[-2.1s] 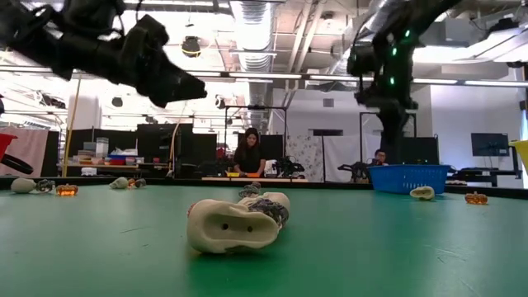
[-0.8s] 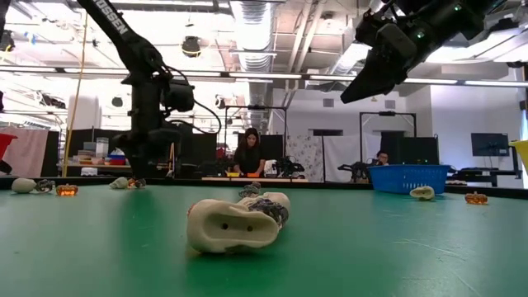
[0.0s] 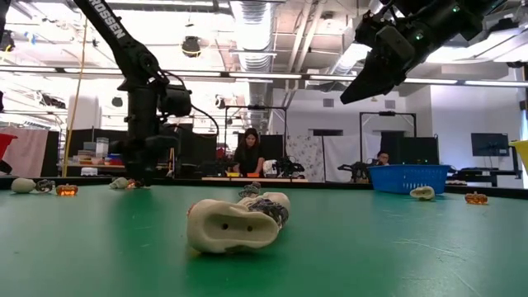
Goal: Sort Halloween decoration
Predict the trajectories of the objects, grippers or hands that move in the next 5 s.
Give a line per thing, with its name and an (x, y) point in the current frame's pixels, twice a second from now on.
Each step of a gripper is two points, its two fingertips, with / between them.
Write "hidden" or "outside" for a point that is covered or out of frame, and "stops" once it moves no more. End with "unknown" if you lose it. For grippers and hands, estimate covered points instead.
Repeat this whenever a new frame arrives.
gray translucent skull: (140, 183) (141, 183) (141, 183) (146, 177) (224, 114) (327, 73) hidden hidden hidden hidden hidden
robot's left gripper: (140, 185)/(149, 185) (140, 185)/(149, 185) (137, 190)/(144, 190) (152, 182)/(156, 181) (270, 95)/(270, 87) outside outside outside (470, 60)/(480, 40) (321, 57)/(319, 53) (214, 78)/(214, 77)
robot's right gripper: (341, 99)/(341, 101) (341, 99)/(341, 101) (341, 99)/(341, 101) (342, 99)/(342, 102) (346, 102)/(346, 105) (393, 96)/(392, 100) (454, 110)/(452, 115) outside outside outside (444, 120)/(439, 122)

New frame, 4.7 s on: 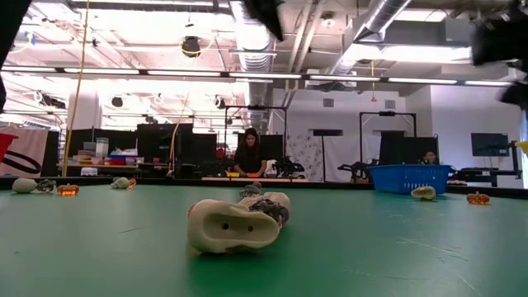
orange translucent pumpkin: (68, 191) (68, 191) (68, 191) (68, 191) (68, 191) (69, 189) (66, 182) (63, 174) hidden hidden hidden
robot's left gripper: (283, 36)/(281, 31) (156, 117)/(159, 117) (82, 159)/(82, 155) (90, 162)/(78, 160) (73, 187)/(58, 190) (81, 192)/(67, 195) (73, 193)/(65, 194) (65, 177)/(56, 174) outside outside outside
robot's right gripper: outside (411, 118)/(407, 120) (376, 134)/(374, 135) (381, 157)/(379, 158) (380, 156)/(378, 157) (380, 156)/(378, 157) (380, 156)/(378, 157) (380, 156)/(378, 157) (379, 154)/(376, 156) stops

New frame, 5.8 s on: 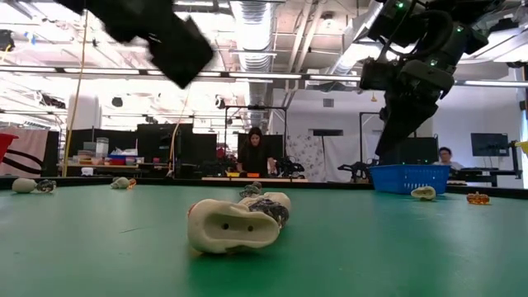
white skull: (232, 226) (203, 232) (83, 256) (66, 262) stops
gray translucent skull: (266, 216) (254, 222) (204, 244) (197, 245) stops
orange translucent pumpkin: (211, 215) (207, 215) (191, 216) stops
robot's left gripper: (207, 60)/(181, 30) (305, 166)/(281, 164) (287, 208)/(261, 209) (286, 232)/(267, 234) (297, 219)/(286, 221) (402, 106)/(406, 107) (409, 134)/(414, 134) (404, 140)/(418, 137) (310, 94)/(317, 96) (210, 107)/(212, 109) (199, 63)/(195, 51)
robot's right gripper: (377, 152)/(376, 155) (392, 146)/(388, 149) (417, 141)/(410, 144) (445, 140)/(436, 144) (485, 77)/(472, 86) (463, 32)/(453, 42) (446, 20)/(439, 28) (447, 17)/(440, 25) (451, 20)/(443, 29) (359, 37)/(356, 43) (261, 121)/(264, 126)

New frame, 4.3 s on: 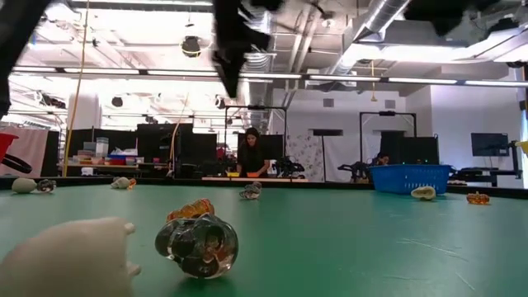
white skull: (68, 264) (68, 264) (68, 263) (65, 263) (72, 263) (79, 263) (72, 263) stops
gray translucent skull: (249, 192) (249, 192) (249, 192) hidden hidden (324, 85) hidden hidden hidden hidden hidden
robot's left gripper: (233, 96)/(236, 97) (210, 90)/(210, 82) (184, 59)/(183, 47) (185, 70)/(184, 61) (186, 69)/(184, 59) (185, 71)/(184, 62) (185, 71)/(184, 61) (186, 69)/(184, 58) (186, 67)/(183, 56) (183, 80)/(180, 68) (183, 76)/(179, 64)
robot's right gripper: (404, 14)/(398, 22) (294, 86)/(293, 94) (245, 170)/(253, 171) (242, 207)/(251, 205) (253, 180)/(256, 179) (473, 41)/(463, 65) outside outside outside outside outside

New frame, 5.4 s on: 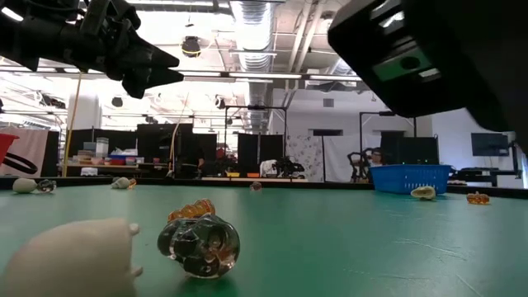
robot's left gripper: (184, 75)/(179, 62) (184, 75)/(179, 62) (183, 74)/(179, 61) (183, 66)/(175, 50) (180, 54)/(168, 36) (182, 56)/(171, 39) (185, 63)/(180, 52) (187, 62)/(185, 53) (187, 64)/(184, 56) (187, 65)/(184, 57) (186, 71)/(183, 63)
robot's right gripper: outside outside outside outside outside (422, 126)/(419, 127) (278, 132)/(290, 136) (245, 178)/(260, 180) (253, 182)/(265, 181) (282, 155)/(288, 153) (401, 163)/(408, 163)

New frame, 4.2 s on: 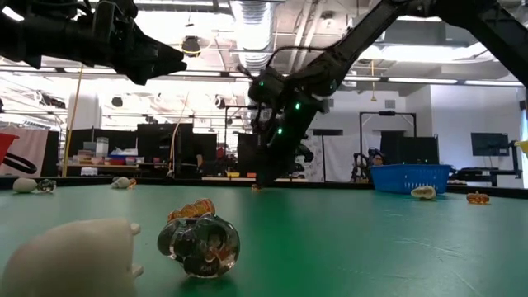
white skull: (423, 193) (423, 193) (423, 193) (423, 193) (415, 187) hidden hidden hidden hidden hidden hidden
robot's right gripper: (257, 183)/(266, 182) (341, 149)/(345, 148) (418, 173)/(422, 171) (436, 206)/(431, 198) (421, 193)/(420, 191) (399, 148)/(399, 148) (405, 138)/(406, 138) (407, 149)/(412, 145) (438, 146)/(448, 144) (462, 189)/(472, 185) (468, 202)/(479, 199)

